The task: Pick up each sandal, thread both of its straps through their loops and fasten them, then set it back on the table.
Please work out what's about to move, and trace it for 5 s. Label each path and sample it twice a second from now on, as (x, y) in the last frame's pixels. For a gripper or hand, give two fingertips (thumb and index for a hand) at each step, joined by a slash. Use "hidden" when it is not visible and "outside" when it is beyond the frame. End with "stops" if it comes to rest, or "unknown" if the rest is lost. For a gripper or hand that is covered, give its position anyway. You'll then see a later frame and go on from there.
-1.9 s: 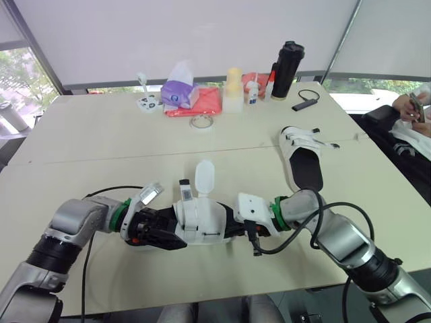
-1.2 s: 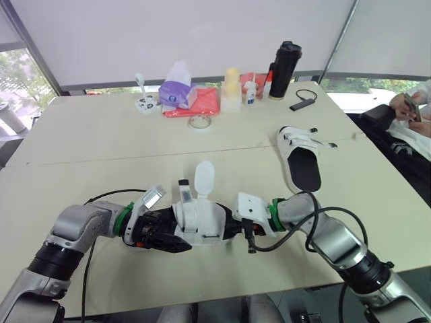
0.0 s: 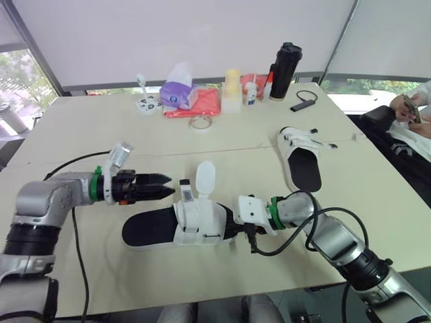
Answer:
left gripper: (175, 191)/(172, 179) (207, 157)/(205, 157) (212, 163)/(209, 162) (222, 157)/(219, 156) (219, 154)/(216, 153) (215, 151)/(213, 151) (216, 197)/(213, 193) (212, 205)/(209, 201) (206, 200)/(204, 198) (213, 219)/(211, 218) (213, 234)/(219, 216)

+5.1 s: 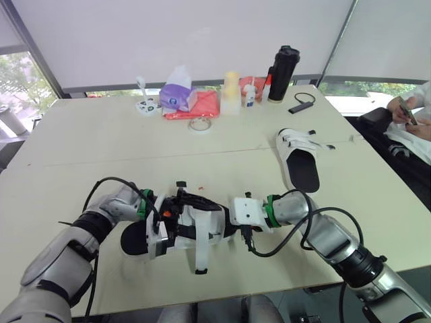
left gripper: (211, 236)/(222, 209) (195, 227)/(201, 192) (171, 216)/(172, 191) (156, 281)/(168, 250) (180, 279)/(186, 246) (204, 276)/(204, 242) (211, 264)/(209, 249) (213, 232)/(211, 230) (222, 203)/(219, 201) (220, 212)/(217, 210) (218, 213)/(215, 211)
hand on the left: (405, 104)/(409, 118) (405, 104)/(409, 118) (403, 102)/(407, 117) (400, 100)/(405, 116) (404, 105)/(405, 119) (407, 109)/(406, 122) stops

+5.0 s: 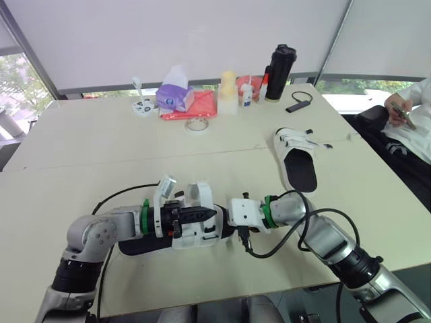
left gripper: (218, 213)/(215, 211) (213, 216)/(211, 214) (218, 217)/(215, 215) (218, 221)/(215, 219) (220, 225)/(217, 223) (221, 222)/(218, 220) (220, 231)/(217, 229) (218, 234)/(216, 231) (217, 254)/(213, 227) (211, 245)/(209, 214) (213, 217)/(201, 197)

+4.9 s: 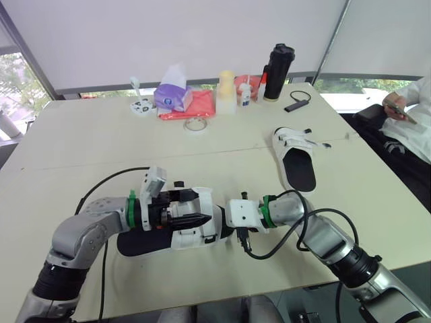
left gripper: (212, 217)/(199, 195) (217, 218)/(209, 205) (215, 215)/(211, 212) (215, 218)/(212, 216) (215, 222)/(213, 220) (216, 229)/(214, 227) (217, 236)/(215, 234) (218, 243)/(215, 240) (214, 235)/(211, 233) (203, 218)/(199, 209) (191, 238)/(188, 222)

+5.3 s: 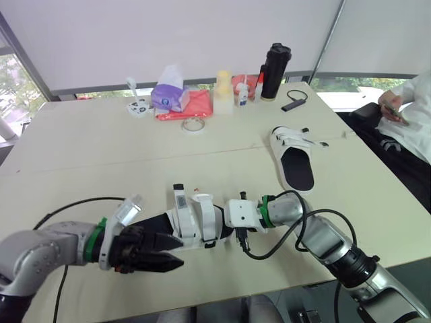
white strap sandal: (180, 228) (180, 228) (180, 227) (181, 227) (181, 226) (182, 224) (183, 219) (182, 222) stops
left gripper: (184, 263)/(184, 244) (204, 278)/(200, 254) (214, 271)/(206, 248) (219, 264)/(207, 244) (221, 257)/(207, 242) (218, 250)/(207, 240) (210, 239)/(207, 236) (203, 272)/(200, 269) (197, 282)/(194, 280) (203, 256)/(200, 254) (213, 223)/(211, 221)

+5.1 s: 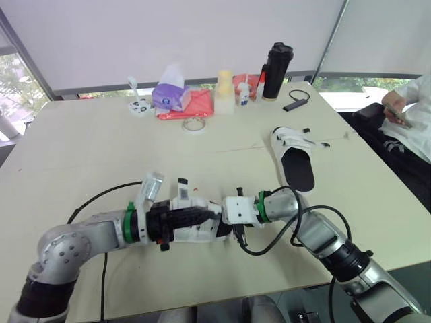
left gripper: (216, 214)/(213, 212) (214, 203)/(211, 201) (208, 201)/(206, 200) (206, 199)/(202, 195) (208, 195)/(200, 189) (210, 192)/(199, 182) (214, 202)/(207, 179) (220, 203)/(217, 184) (221, 195)/(219, 192) (212, 192)/(211, 189) (203, 188)/(202, 185)

